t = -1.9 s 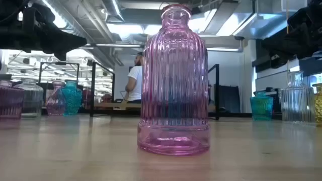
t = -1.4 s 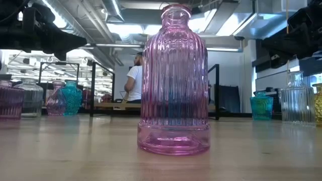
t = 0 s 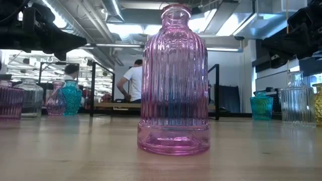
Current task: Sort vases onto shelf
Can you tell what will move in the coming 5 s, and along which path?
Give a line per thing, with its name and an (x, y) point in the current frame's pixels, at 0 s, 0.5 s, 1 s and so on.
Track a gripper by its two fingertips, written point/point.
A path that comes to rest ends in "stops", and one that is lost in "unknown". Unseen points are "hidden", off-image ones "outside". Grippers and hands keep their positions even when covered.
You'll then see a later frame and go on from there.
robot's left gripper: (86, 42)/(86, 41) (86, 30)/(85, 30) (87, 18)/(86, 17) (111, 19)/(110, 19) (134, 28)/(134, 28) (147, 38)/(148, 35) (165, 44)/(169, 39) (175, 55)/(180, 51) (178, 71)/(182, 69) (174, 77)/(178, 75) (176, 83)/(178, 81)
robot's right gripper: (263, 45)/(263, 46) (263, 45)/(262, 45) (254, 41)/(254, 41) (252, 37)/(251, 37) (252, 28)/(252, 29) (264, 0)/(264, 0) outside outside stops

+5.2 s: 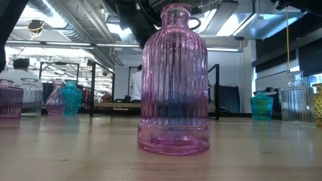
small teal glass bottle: hidden hidden hidden hidden hidden hidden (129, 83) (128, 87) (126, 90) (125, 92) (124, 92)
robot's left gripper: (178, 86)/(180, 85) (178, 86)/(179, 85) (178, 80)/(180, 79) (166, 51)/(167, 49) (150, 48)/(151, 47) (137, 60)/(139, 60) (131, 72)/(134, 73) (127, 76)/(130, 77) (127, 79)/(130, 81) stops

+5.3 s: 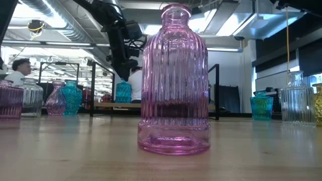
robot's left gripper: (123, 79)/(127, 81) (124, 79)/(127, 81) (124, 79)/(128, 81) (124, 74)/(127, 75) (127, 63)/(129, 64) (102, 42)/(106, 42) (79, 45)/(84, 46) (71, 61)/(75, 62) (72, 71)/(76, 72) (71, 78)/(74, 80) (72, 79)/(76, 81)

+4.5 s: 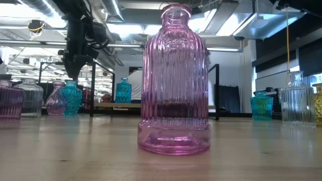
tall embossed teal vase: (71, 98) (71, 98) (71, 98) (71, 98) (71, 98) (72, 96) (77, 78) (89, 59) (106, 41) (119, 58) (125, 75)
robot's left gripper: (71, 78)/(74, 80) (72, 79)/(76, 81) (73, 79)/(76, 81) (72, 85)/(75, 87) (72, 85)/(73, 86) (72, 85)/(73, 85) (77, 69)/(78, 69) (88, 41)/(89, 41) (104, 28)/(105, 28) (128, 42)/(128, 42) (126, 63)/(126, 63)

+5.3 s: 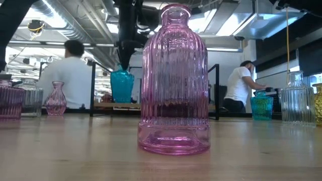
robot's left gripper: (124, 69)/(124, 69) (121, 70)/(121, 70) (120, 71)/(121, 71) (120, 74)/(121, 75) (120, 73)/(122, 74) (128, 57)/(130, 57) (160, 40)/(162, 39) (170, 46)/(171, 45) (155, 37)/(154, 35) (141, 51)/(138, 49) (142, 49)/(140, 48)
robot's right gripper: outside outside outside outside outside outside outside (232, 18)/(237, 18) (235, 28)/(243, 24) (235, 55)/(240, 54) (248, 75)/(254, 74)

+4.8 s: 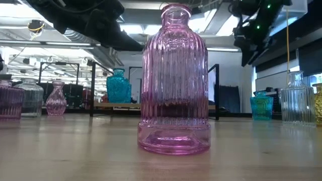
short tapered teal vase: (262, 106) (262, 106) (262, 106) (261, 106) (258, 103) (252, 94) (239, 93) (221, 96) (204, 100) (197, 103) (198, 104)
robot's right gripper: (242, 66)/(248, 65) (253, 85)/(258, 83) (255, 93)/(260, 90) (256, 95)/(259, 93) (257, 94)/(258, 94) (251, 82)/(251, 81) (250, 73)/(250, 73) (227, 64)/(227, 64) (205, 84)/(204, 83) (198, 86)/(197, 85) (199, 63)/(195, 64)

